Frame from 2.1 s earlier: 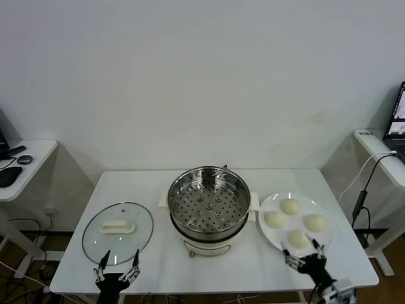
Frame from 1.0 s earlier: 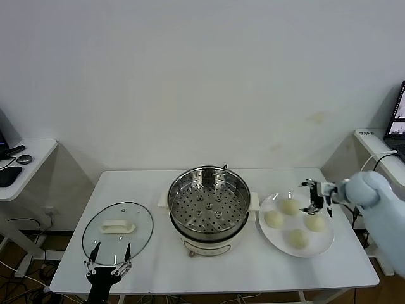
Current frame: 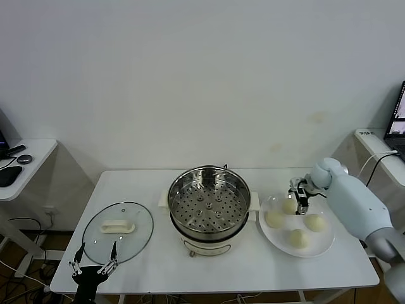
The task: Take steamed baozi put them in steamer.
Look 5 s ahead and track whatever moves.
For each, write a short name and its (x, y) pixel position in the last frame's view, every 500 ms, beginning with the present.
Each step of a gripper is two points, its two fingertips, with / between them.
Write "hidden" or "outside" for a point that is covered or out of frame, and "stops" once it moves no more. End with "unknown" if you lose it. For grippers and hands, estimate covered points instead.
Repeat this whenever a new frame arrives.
white baozi: (290, 206) (291, 204) (291, 193) (254, 165) (215, 177) (207, 183) stops
robot's left gripper: (80, 228)/(111, 227) (79, 228)/(110, 227) (78, 228)/(109, 227) (74, 225)/(105, 224) (65, 226)/(97, 223) (62, 227)/(95, 224) (63, 227)/(95, 223) (62, 224)/(95, 221) (67, 221)/(100, 219) (62, 224)/(95, 222) (57, 225)/(90, 222)
robot's right gripper: (287, 187)/(292, 205) (289, 189)/(293, 201) (280, 166)/(284, 179) (230, 151)/(239, 163) (201, 171)/(215, 178) (198, 175)/(212, 178) (192, 175)/(214, 179) (217, 159)/(237, 175) (278, 175)/(291, 198) (285, 190)/(295, 212) (272, 196)/(281, 216)

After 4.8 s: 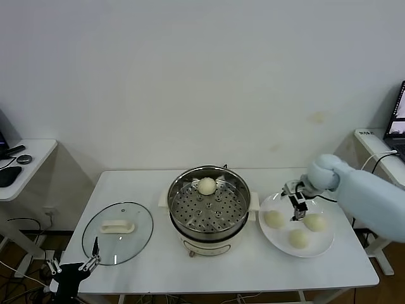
white baozi: (275, 219) (275, 219) (274, 218) (277, 213) (268, 183) (222, 181) (192, 192) (187, 198) stops
robot's left gripper: (58, 225)/(92, 222) (57, 225)/(90, 222) (57, 225)/(90, 222) (58, 224)/(92, 221) (62, 218)/(95, 216) (59, 214)/(93, 212) (58, 212)/(92, 209) (56, 211)/(91, 208) (57, 210)/(91, 208) (59, 208)/(92, 207) (66, 210)/(99, 209)
robot's right gripper: (276, 193)/(286, 214) (271, 200)/(279, 219) (271, 205)/(276, 216) (278, 198)/(282, 207) (261, 164)/(265, 174) (210, 170)/(212, 182) (187, 185)/(189, 196) (185, 190)/(186, 201) (190, 178)/(193, 199) (236, 175)/(246, 198) (288, 199)/(299, 224)

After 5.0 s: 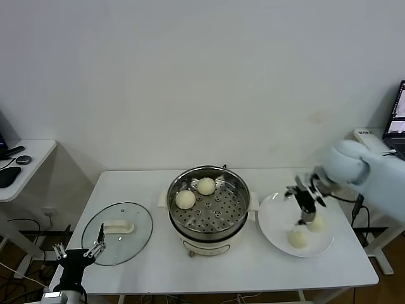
white baozi: (299, 239) (299, 239) (299, 239) (297, 236) (296, 213) (258, 204) (210, 198) (206, 207) (203, 216) (201, 219) (201, 219)
robot's left gripper: (66, 210)/(99, 209) (61, 212)/(95, 211) (59, 212)/(92, 211) (58, 212)/(92, 211) (62, 209)/(95, 208) (61, 208)/(95, 207) (55, 209)/(89, 207) (53, 211)/(88, 209) (53, 211)/(88, 209) (59, 207)/(93, 206) (69, 207)/(101, 207)
robot's right gripper: (288, 199)/(299, 224) (300, 212)/(311, 236) (295, 218)/(303, 240) (295, 224)/(300, 236) (294, 199)/(298, 210) (245, 162)/(251, 172) (202, 193)/(213, 200) (195, 210)/(210, 213) (192, 201)/(218, 205) (241, 169)/(262, 186) (300, 183)/(313, 206)

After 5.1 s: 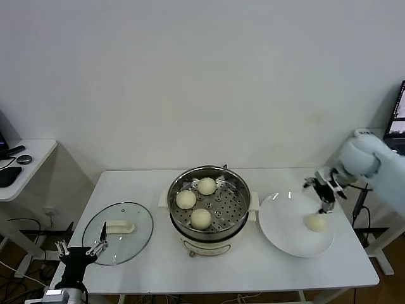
white baozi: (315, 222) (315, 222) (315, 222) (315, 221) (300, 207) (256, 185) (230, 186) (227, 195) (225, 201) stops
robot's right gripper: (306, 186)/(318, 208) (321, 199)/(330, 221) (314, 204)/(320, 222) (315, 208)/(318, 217) (309, 187)/(312, 197) (252, 160)/(254, 170) (228, 177)/(230, 187) (225, 190)/(226, 199) (224, 185)/(226, 205) (226, 174)/(226, 198) (232, 149)/(221, 173)

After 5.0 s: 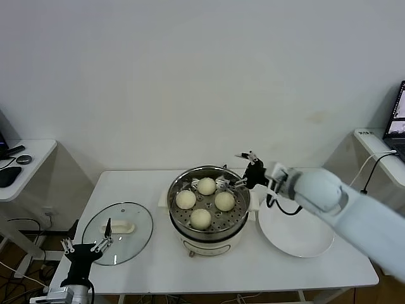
glass lid with white handle: (118, 234) (118, 234) (118, 234) (118, 234) (118, 234) (118, 234) (118, 234) (108, 225) (131, 212) (155, 199) (190, 193)
robot's left gripper: (74, 204)/(105, 203) (81, 202)/(113, 203) (84, 203)/(111, 213) (110, 209)/(118, 224) (113, 199)/(117, 214) (115, 192)/(117, 206) (116, 199)/(117, 203) (107, 190)/(108, 192) (97, 165)/(98, 167) (135, 154)/(136, 156) (184, 153)/(185, 155)
robot's right gripper: (232, 146)/(220, 170) (274, 158)/(250, 174) (335, 198)/(304, 204) (354, 212)/(321, 214) (352, 218)/(319, 219) (345, 221)/(313, 222) (338, 223)/(307, 225) (328, 223)/(298, 226) (316, 226)/(288, 231) (303, 230)/(277, 235) (303, 231)/(277, 237)

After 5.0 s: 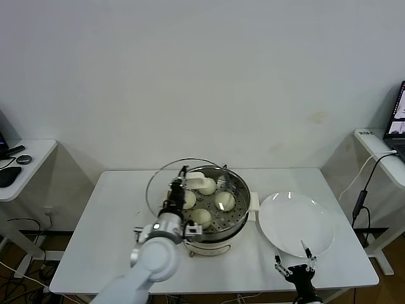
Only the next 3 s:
glass lid with white handle: (190, 193) (206, 196) (209, 198) stops
robot's left gripper: (184, 153)/(185, 155) (205, 158)/(205, 160) (209, 161)/(209, 163) (209, 163)/(209, 165) (205, 159)/(208, 171) (187, 167)/(209, 187) (129, 210)/(160, 215)
robot's right gripper: (303, 231)/(277, 237) (303, 233)/(277, 238) (303, 234)/(277, 239) (303, 234)/(277, 239) (302, 235)/(276, 240) (302, 234)/(275, 240) (299, 239)/(273, 246)

